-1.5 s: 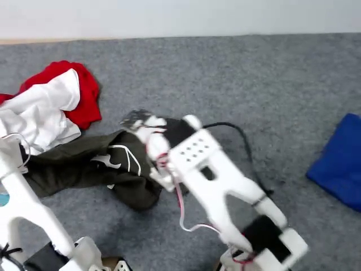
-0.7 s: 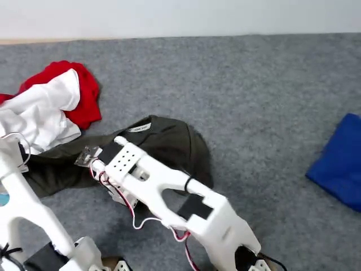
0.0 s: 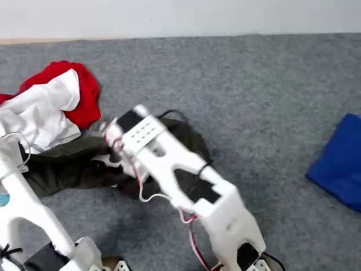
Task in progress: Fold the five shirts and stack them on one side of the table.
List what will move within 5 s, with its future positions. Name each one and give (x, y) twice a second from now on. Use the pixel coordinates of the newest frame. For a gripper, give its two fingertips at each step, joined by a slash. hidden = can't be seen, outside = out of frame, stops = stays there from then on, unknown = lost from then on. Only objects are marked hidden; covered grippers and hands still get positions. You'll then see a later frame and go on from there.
dark olive printed T-shirt: (116, 160) (135, 159) (155, 158) (165, 158) (160, 162) (156, 166) (156, 165) (160, 159) (175, 137) (191, 144) (204, 151)
left gripper: (17, 163)/(21, 163) (34, 151)/(38, 151) (51, 140)/(55, 140) (57, 136)/(62, 136) (49, 143)/(53, 143) (40, 150)/(45, 150) (40, 152)/(45, 152) (45, 147)/(49, 147) (62, 113)/(67, 113) (83, 137)/(96, 138) (101, 155)/(120, 160)
right gripper: (131, 174)/(129, 171) (172, 154)/(171, 150) (212, 134)/(213, 130) (230, 129)/(231, 124) (212, 147)/(210, 139) (194, 165)/(190, 154) (195, 156)/(193, 148) (207, 136)/(208, 132) (249, 104)/(251, 100) (267, 107)/(269, 103) (279, 111)/(282, 107)

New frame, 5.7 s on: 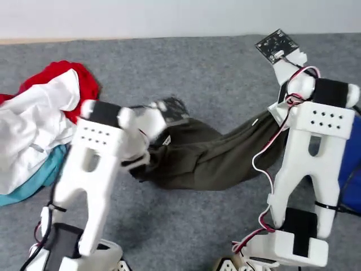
dark olive printed T-shirt: (210, 154) (211, 154) (211, 154) (209, 153) (206, 142) (200, 105) (180, 103) (168, 115) (166, 147) (186, 169) (185, 161)
left gripper: (141, 157)/(147, 175) (149, 158)/(153, 180) (143, 155)/(152, 169) (146, 147)/(149, 150) (135, 112)/(139, 115) (88, 44)/(96, 45) (37, 17)/(50, 19) (9, 43)/(22, 45) (23, 91)/(25, 91) (80, 86)/(87, 87) (111, 80)/(116, 81)
right gripper: (274, 115)/(276, 112) (272, 115)/(274, 112) (271, 116)/(274, 112) (270, 113)/(273, 110) (277, 105)/(280, 102) (297, 66)/(302, 62) (349, 50)/(350, 47) (360, 84)/(360, 82) (341, 119)/(342, 117) (292, 117)/(296, 114) (276, 94)/(280, 91)

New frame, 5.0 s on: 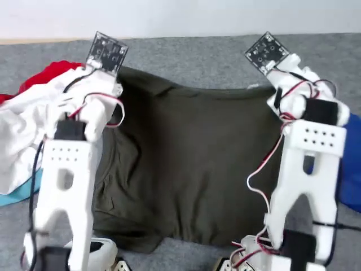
dark olive printed T-shirt: (185, 161) (191, 124) (192, 118) (190, 140) (187, 148) (188, 152) (189, 157) stops
left gripper: (111, 80)/(116, 81) (122, 35)/(127, 36) (130, 34)/(134, 35) (124, 80)/(128, 82) (122, 114)/(126, 117) (120, 152)/(122, 156) (117, 190)/(118, 195) (115, 177)/(118, 193) (113, 149)/(122, 164) (119, 126)/(133, 136) (120, 118)/(133, 125)
right gripper: (276, 94)/(280, 91) (278, 52)/(281, 49) (279, 59)/(282, 56) (275, 104)/(278, 101) (270, 137)/(272, 134) (270, 151)/(273, 148) (271, 165)/(273, 162) (271, 164)/(279, 153) (268, 145)/(279, 135) (259, 133)/(271, 126) (268, 130)/(279, 124)

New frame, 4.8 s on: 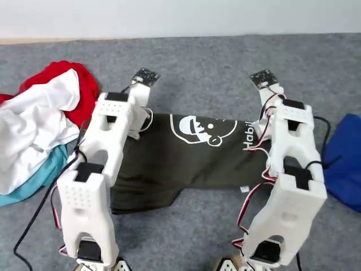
left gripper: (125, 120)/(139, 129) (113, 115)/(124, 120) (116, 105)/(129, 112) (115, 108)/(127, 114) (115, 102)/(127, 108) (93, 91)/(106, 95) (31, 119)/(38, 116) (0, 154)/(1, 146) (0, 164)/(0, 155) stops
right gripper: (257, 133)/(269, 126) (283, 125)/(294, 120) (274, 117)/(286, 112) (275, 117)/(287, 113) (287, 111)/(298, 106) (285, 102)/(297, 96) (240, 121)/(247, 111) (177, 166)/(178, 153) (148, 196)/(146, 181) (141, 207)/(138, 191) (140, 202)/(137, 190)

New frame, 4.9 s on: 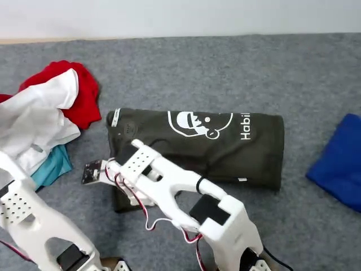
dark olive printed T-shirt: (190, 153) (190, 154) (194, 150) (198, 147) stops
left gripper: (0, 164)/(0, 155) (0, 164)/(0, 155) (0, 164)/(0, 155) (0, 164)/(0, 155) (0, 164)/(0, 155) (0, 164)/(0, 155) (0, 164)/(0, 155) (0, 164)/(0, 155) (0, 160)/(1, 152) (2, 140)/(8, 132) (14, 123)/(28, 117)
right gripper: (140, 203)/(136, 189) (141, 198)/(140, 194) (150, 175)/(149, 171) (159, 152)/(159, 148) (167, 135)/(167, 131) (153, 139)/(153, 135) (151, 137)/(151, 131) (154, 131)/(153, 124) (155, 126)/(154, 118) (157, 122)/(156, 113) (186, 115)/(187, 105)

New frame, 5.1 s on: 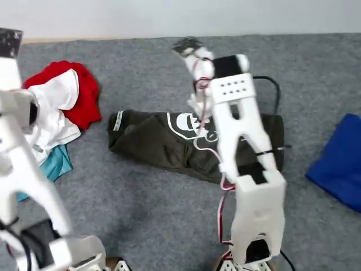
dark olive printed T-shirt: (199, 146) (199, 146) (199, 146) (209, 148) (220, 149) (215, 149) (191, 145) (180, 144) stops
left gripper: (20, 125)/(34, 121) (16, 158)/(30, 154) (12, 160)/(27, 155) (12, 160)/(27, 155) (12, 160)/(27, 155) (12, 160)/(27, 155) (12, 160)/(27, 155) (13, 163)/(28, 158) (16, 168)/(31, 163) (19, 172)/(34, 168) (21, 176)/(36, 172)
right gripper: (196, 115)/(197, 105) (243, 138)/(248, 128) (248, 147)/(255, 140) (264, 145)/(269, 140) (280, 143)/(283, 139) (262, 136)/(264, 133) (198, 127)/(199, 123) (164, 132)/(163, 128) (153, 140)/(150, 134) (145, 148)/(141, 139) (138, 150)/(133, 139)

